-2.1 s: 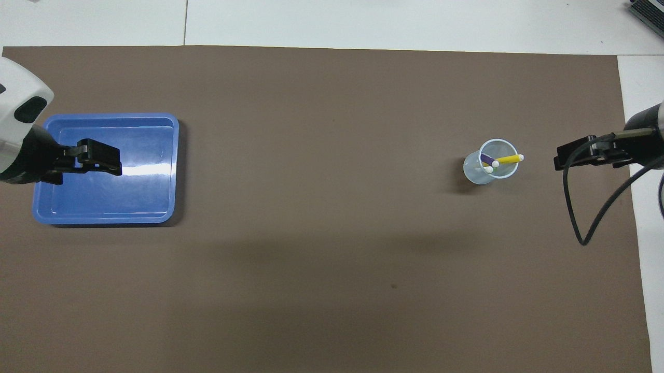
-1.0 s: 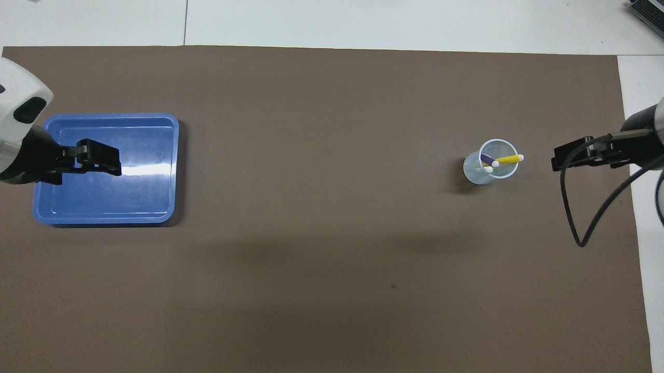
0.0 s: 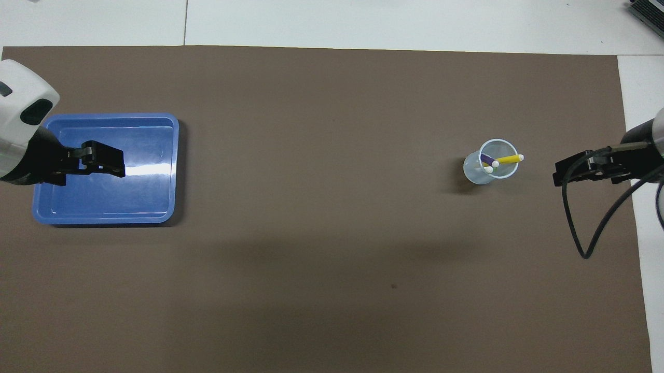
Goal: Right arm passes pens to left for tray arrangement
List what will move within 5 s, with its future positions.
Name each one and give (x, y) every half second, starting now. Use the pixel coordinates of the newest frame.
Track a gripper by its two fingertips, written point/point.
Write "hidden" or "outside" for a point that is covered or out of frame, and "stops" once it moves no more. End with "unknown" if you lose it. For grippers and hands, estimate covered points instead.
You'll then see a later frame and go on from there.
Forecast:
robot's left gripper: (119, 170)/(63, 178) (123, 169)/(67, 177) (125, 168)/(69, 176) (131, 165)/(75, 172) (130, 166)/(74, 173) (130, 171)/(75, 179) (133, 173)/(77, 180) (133, 174)/(78, 182) (134, 176)/(79, 183) stops
robot's right gripper: (612, 178)/(558, 180) (608, 172)/(555, 177) (611, 156)/(567, 166) (556, 145)/(520, 152) (540, 139)/(509, 149) (532, 142)/(508, 152) (522, 147)/(505, 154) (519, 150)/(504, 157) (517, 152)/(506, 156) stops

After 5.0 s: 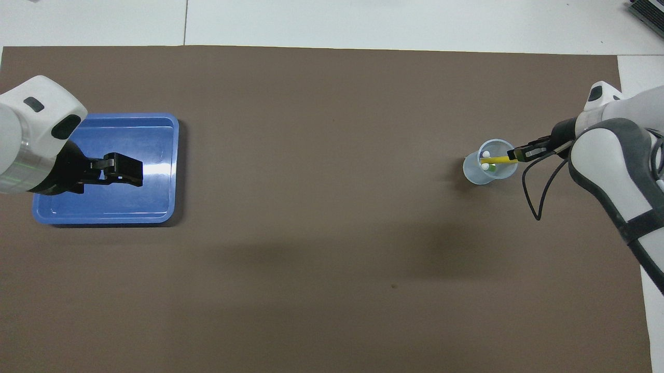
yellow pen: (496, 161) (500, 164) (500, 164) (499, 164) (499, 164) (499, 164) (499, 163) (498, 162) (498, 161) (504, 162) (514, 161)
purple pen: (483, 156) (485, 160) (486, 159) (486, 159) (486, 159) (486, 159) (486, 159) (488, 152) (500, 155) (499, 157) (496, 164)
robot's left gripper: (136, 179)/(81, 186) (139, 180)/(84, 187) (139, 181)/(84, 188) (140, 181)/(85, 188) (142, 182)/(88, 191) (145, 183)/(90, 192) (145, 184)/(91, 192) (146, 182)/(92, 191) (146, 182)/(92, 191) (146, 182)/(92, 191) (151, 185)/(98, 197)
robot's right gripper: (516, 153)/(509, 155) (513, 154)/(509, 156) (514, 154)/(508, 156) (514, 154)/(508, 157) (515, 154)/(507, 158) (519, 154)/(510, 158) (520, 156)/(511, 160) (519, 157)/(512, 160) (519, 156)/(513, 159) (531, 156)/(525, 158) (560, 159)/(553, 162)

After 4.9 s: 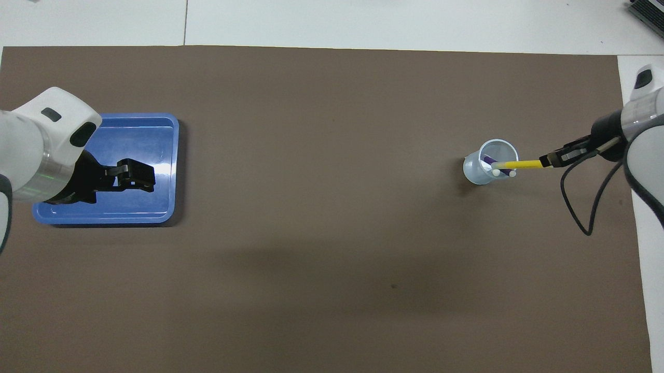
yellow pen: (520, 165) (496, 147) (427, 124) (371, 113) (334, 113) (330, 113) (330, 113) (331, 113) (330, 119) stops
robot's left gripper: (147, 184)/(94, 195) (163, 177)/(115, 199) (204, 167)/(165, 202) (265, 151)/(249, 204) (298, 124)/(303, 176) (320, 104)/(328, 153) (328, 91)/(338, 134) (331, 96)/(338, 126) (334, 108)/(336, 117) stops
robot's right gripper: (550, 159)/(544, 162) (572, 152)/(565, 154) (450, 123)/(442, 120) (379, 118)/(372, 113) (355, 121)/(348, 115) (355, 120)/(349, 115) (355, 120)/(349, 114) (355, 120)/(349, 114) (356, 118)/(349, 112) (356, 118)/(349, 112) (360, 122)/(346, 109)

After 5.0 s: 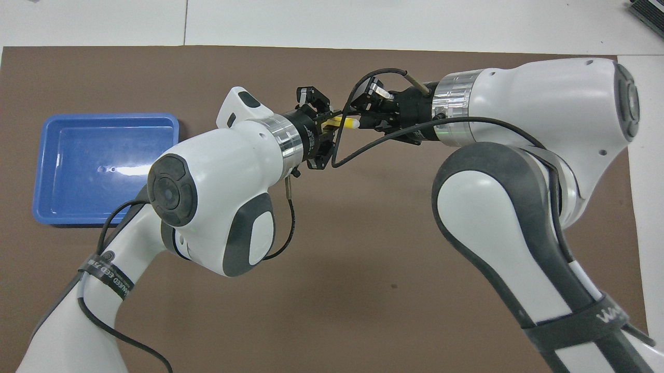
yellow pen: (332, 121) (335, 130) (322, 145) (258, 149) (189, 152) (117, 150) (81, 155) (66, 157) (57, 160) (61, 167) (63, 173)
robot's left gripper: (336, 110)/(337, 119) (338, 120)/(338, 130) (323, 135)/(320, 143) (271, 141)/(266, 148) (198, 146)/(190, 150) (128, 152)/(120, 153) (77, 156)/(68, 157) (66, 155)/(58, 154) (62, 160)/(55, 160) (67, 169)/(60, 169) (74, 170)/(52, 168)
robot's right gripper: (359, 121)/(347, 110) (376, 127)/(347, 103) (456, 132)/(422, 126) (492, 140)/(456, 149) (505, 143)/(472, 158) (498, 143)/(471, 158) (494, 150)/(474, 160) (490, 154)/(478, 160) (489, 154)/(481, 157) (499, 147)/(490, 151) (517, 143)/(508, 146)

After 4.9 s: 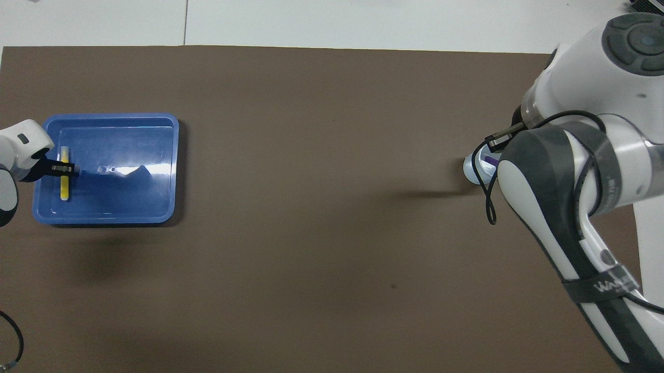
green pen: hidden hidden (456, 152) (399, 138) (344, 126) (321, 122) (319, 122) (319, 123) (322, 125) stops
robot's left gripper: (73, 171)/(54, 169) (65, 159)/(39, 157) (90, 140)/(57, 141) (171, 134)/(131, 150) (232, 133)/(203, 168) (275, 120)/(271, 167) (306, 108)/(317, 156) (323, 113)/(334, 157) (323, 114)/(330, 139) (324, 118)/(326, 127) (323, 119)/(325, 128)
robot's right gripper: (512, 143)/(503, 146) (512, 141)/(503, 142) (476, 137)/(468, 135) (408, 128)/(402, 122) (372, 118)/(367, 110) (345, 119)/(341, 109) (346, 119)/(342, 110) (346, 120)/(342, 111) (346, 121)/(342, 112) (347, 122)/(343, 113) (355, 131)/(343, 103)

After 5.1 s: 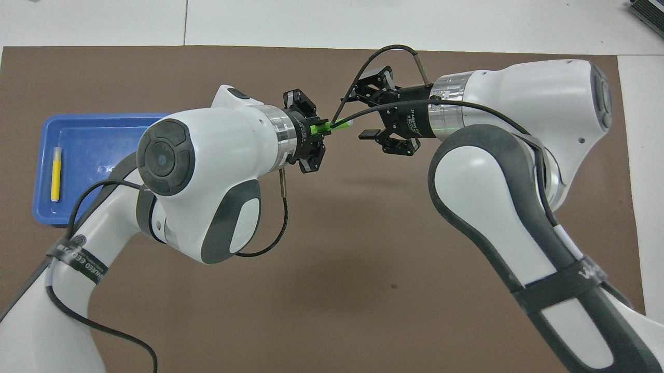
green pen: (323, 127) (273, 135) (198, 150) (120, 154) (81, 157) (82, 164) (86, 170) stops
purple pen: hidden (498, 164) (498, 164) (498, 164) (498, 164) (498, 164) (498, 164) (498, 164) (501, 160) (520, 152) (480, 137)
robot's left gripper: (323, 121)/(325, 129) (277, 127)/(275, 136) (205, 144)/(199, 150) (118, 156)/(110, 158) (90, 160)/(82, 160) (80, 164)/(73, 164) (89, 172)/(82, 172) (91, 171)/(78, 171) (80, 157)/(54, 156) (101, 134)/(74, 141) (168, 124)/(142, 146)
robot's right gripper: (364, 134)/(347, 100) (477, 143)/(443, 128) (517, 148)/(483, 156) (533, 158)/(502, 173) (520, 164)/(501, 173) (519, 166)/(503, 174) (517, 167)/(506, 173) (515, 169)/(507, 172) (518, 166)/(511, 170) (546, 157)/(539, 161) (521, 147)/(513, 147)

